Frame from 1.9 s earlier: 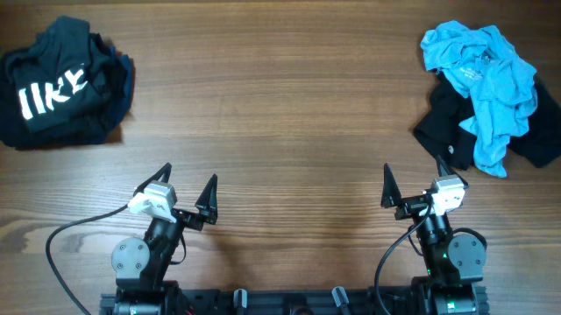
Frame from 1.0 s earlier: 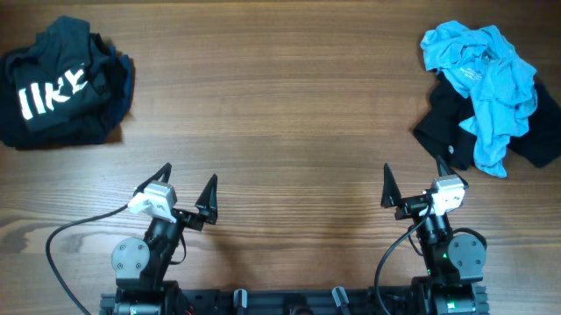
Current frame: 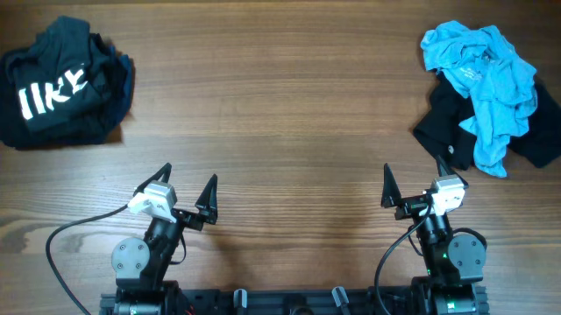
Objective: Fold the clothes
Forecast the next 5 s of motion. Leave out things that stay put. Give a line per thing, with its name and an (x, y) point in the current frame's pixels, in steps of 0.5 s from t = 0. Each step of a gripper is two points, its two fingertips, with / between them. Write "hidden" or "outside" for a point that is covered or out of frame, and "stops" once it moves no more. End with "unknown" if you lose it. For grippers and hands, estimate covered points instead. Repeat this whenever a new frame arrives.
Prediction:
light blue t-shirt: (487, 84) (487, 84) (487, 84) (487, 84) (487, 84) (487, 84) (487, 84) (487, 84) (487, 84) (483, 77) (430, 60)
robot's left gripper: (169, 165)/(211, 174) (176, 163)/(217, 177) (184, 155)/(223, 167) (195, 99)/(232, 96) (208, 99)/(242, 93) (218, 101)/(253, 96) (226, 99)/(261, 96) (226, 100)/(261, 97) (226, 99)/(261, 96) (226, 97)/(261, 95) (223, 88)/(259, 86)
robot's right gripper: (387, 165)/(434, 157) (382, 166)/(423, 156) (386, 132)/(429, 127) (381, 71)/(428, 66) (429, 56)/(469, 73) (474, 73)/(506, 97) (477, 89)/(509, 110) (478, 81)/(512, 100) (476, 87)/(499, 98) (488, 88)/(489, 88) (418, 18)/(419, 18)

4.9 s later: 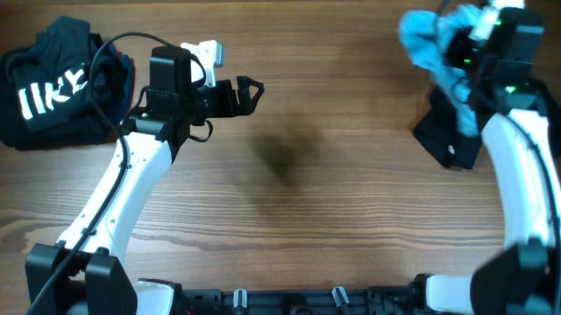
light blue t-shirt: (458, 56) (316, 75) (309, 77) (309, 77) (309, 77) (289, 79) (273, 87) (277, 91) (288, 88) (300, 92) (291, 150)
robot's left gripper: (225, 89)/(261, 87) (201, 92)/(236, 86) (245, 97)/(277, 103) (247, 89)/(284, 98) (263, 77)/(269, 78) (231, 47)/(231, 47) (194, 48)/(194, 47) (175, 55)/(175, 55) (160, 56)/(160, 56) (142, 88)/(142, 88) (185, 102)/(185, 102)
robot's right gripper: (458, 28)/(459, 28) (342, 39)/(343, 39) (334, 44)/(334, 43) (330, 46)/(330, 46) (329, 46)/(330, 46) (336, 51)/(337, 51) (350, 57)/(351, 57) (420, 63)/(421, 63) (413, 57)/(414, 57) (444, 64)/(445, 64) (416, 95)/(417, 95)

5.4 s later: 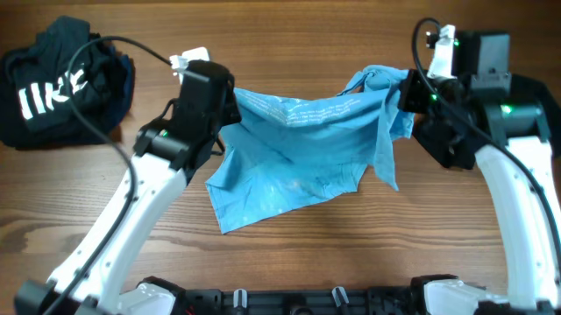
light blue t-shirt: (300, 146) (295, 123) (286, 120) (286, 120) (286, 120) (286, 118) stops
robot's left gripper: (215, 92)/(215, 92) (208, 69)/(212, 68) (178, 80)/(221, 64) (233, 103)/(257, 100) (237, 114)/(258, 111) (237, 113)/(258, 111) (237, 113)/(258, 111) (239, 114)/(259, 112) (278, 108)/(303, 114) (289, 91)/(316, 100) (307, 90)/(341, 98)
robot's right gripper: (402, 84)/(403, 84) (383, 44)/(385, 44) (361, 49)/(401, 54) (361, 98)/(395, 103) (359, 114)/(381, 117) (355, 120)/(375, 123) (362, 125)/(362, 125) (385, 52)/(385, 52) (380, 54)/(380, 54) stops

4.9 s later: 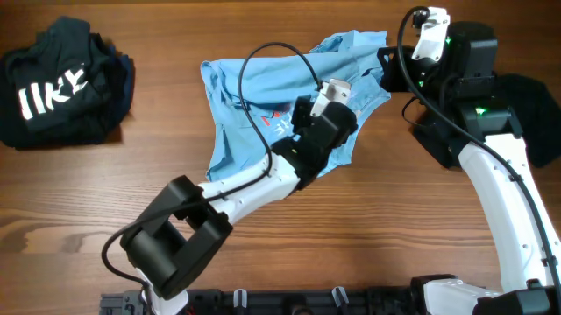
light blue t-shirt: (286, 115) (286, 115) (286, 115) (286, 115) (285, 114) (284, 111) (283, 110) (289, 123) (306, 141) (309, 129) (296, 94)
robot's left gripper: (310, 95)/(342, 104) (290, 76)/(325, 78) (267, 73)/(293, 72) (246, 81)/(271, 80) (235, 69)/(236, 69) (216, 48)/(216, 48) (189, 42)/(189, 42) (203, 64)/(203, 64) (241, 84)/(241, 84) (232, 79)/(232, 79) outside
robot's right gripper: (380, 53)/(380, 53) (380, 53)/(380, 53) (380, 53)/(380, 53) (380, 53)/(380, 53) (375, 55)/(375, 55) (378, 58)/(378, 58) (410, 41)/(410, 41) (457, 71)/(457, 71) (495, 108)/(496, 108) (508, 112)/(509, 112) outside

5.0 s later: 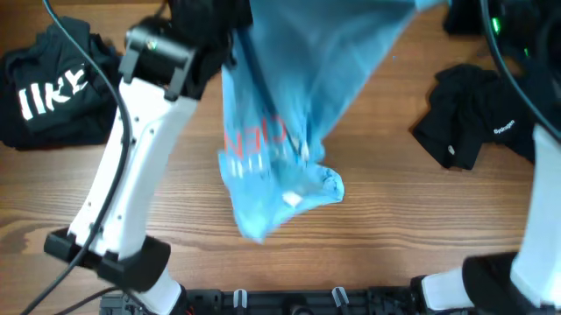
light blue t-shirt: (296, 94) (258, 50) (233, 66) (237, 54) (235, 56) (235, 56) (235, 57) (234, 57) (235, 54) (244, 47) (252, 39)
robot's right gripper: outside outside outside (319, 31)/(345, 23) (254, 59)/(278, 57) (224, 55)/(248, 63) (220, 70)/(244, 81) (217, 62)/(240, 72) (205, 81)/(220, 86) (219, 75)/(220, 75) (321, 4)/(321, 4)

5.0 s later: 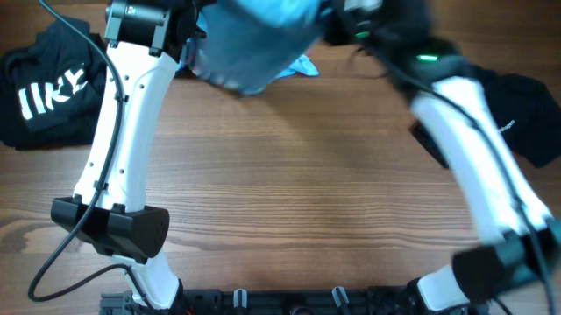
light blue t-shirt: (252, 39) (282, 37) (288, 73) (285, 119) (209, 151) (253, 92) (265, 59) (266, 76) (260, 79) (256, 77) (255, 76)
robot's left gripper: outside outside (191, 24)/(191, 24) (156, 58)/(156, 58) (176, 49)/(176, 49) outside outside (229, 51)/(229, 51) (217, 44)/(217, 44) stops
robot's right gripper: (321, 4)/(321, 4) outside (417, 32)/(417, 32) (487, 82)/(487, 82) (447, 80)/(447, 80) (381, 56)/(381, 56) (373, 38)/(374, 38) (347, 58)/(352, 57) (290, 104)/(303, 103) (257, 122)/(285, 132) (239, 109)/(268, 126)

